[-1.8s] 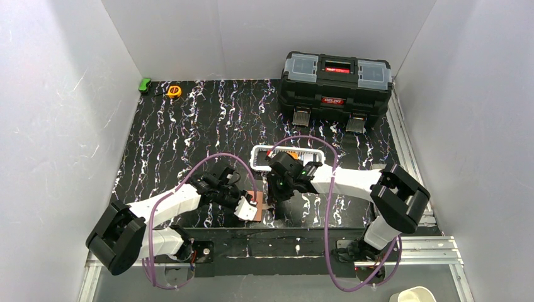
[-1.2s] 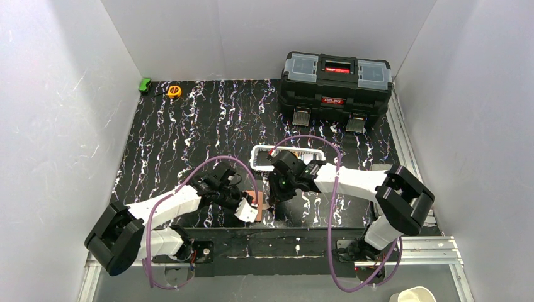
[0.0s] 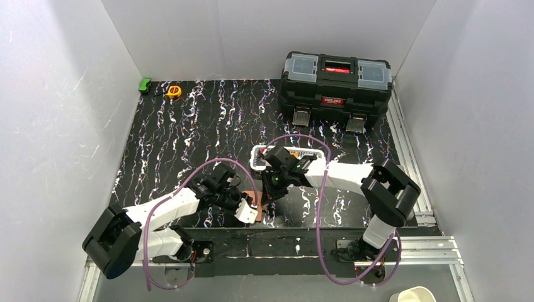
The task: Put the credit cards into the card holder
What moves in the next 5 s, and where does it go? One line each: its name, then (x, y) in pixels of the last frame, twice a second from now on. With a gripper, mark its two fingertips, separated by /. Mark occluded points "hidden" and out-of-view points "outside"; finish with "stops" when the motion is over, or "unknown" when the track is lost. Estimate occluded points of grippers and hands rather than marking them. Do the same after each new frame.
right gripper: (263, 204)/(267, 204) (260, 204)/(264, 204) (258, 201)/(262, 201) (257, 192)/(263, 192) (261, 204)/(266, 203) (262, 204)/(267, 203) (263, 204)/(267, 204) (261, 204)/(265, 204) (258, 204)/(262, 204) stops

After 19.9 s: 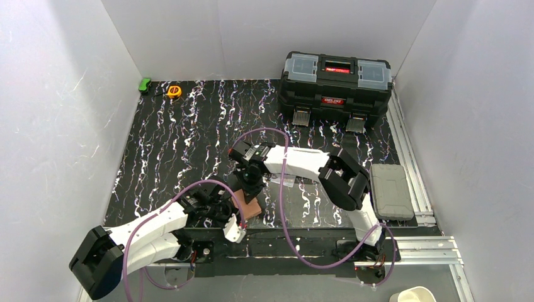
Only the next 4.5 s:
left gripper: (239, 218)/(236, 208) (239, 218)/(236, 208) (239, 217)/(235, 207) (239, 216)/(234, 205) (241, 215)/(236, 204) (242, 213)/(238, 203) (241, 213)/(239, 203) (243, 209)/(242, 201) stops
right gripper: (246, 203)/(250, 202) (245, 206)/(249, 205) (248, 201)/(255, 198) (253, 193)/(265, 187) (255, 194)/(265, 187) (255, 193)/(264, 188) (256, 191)/(261, 190) (256, 193)/(260, 191) stops

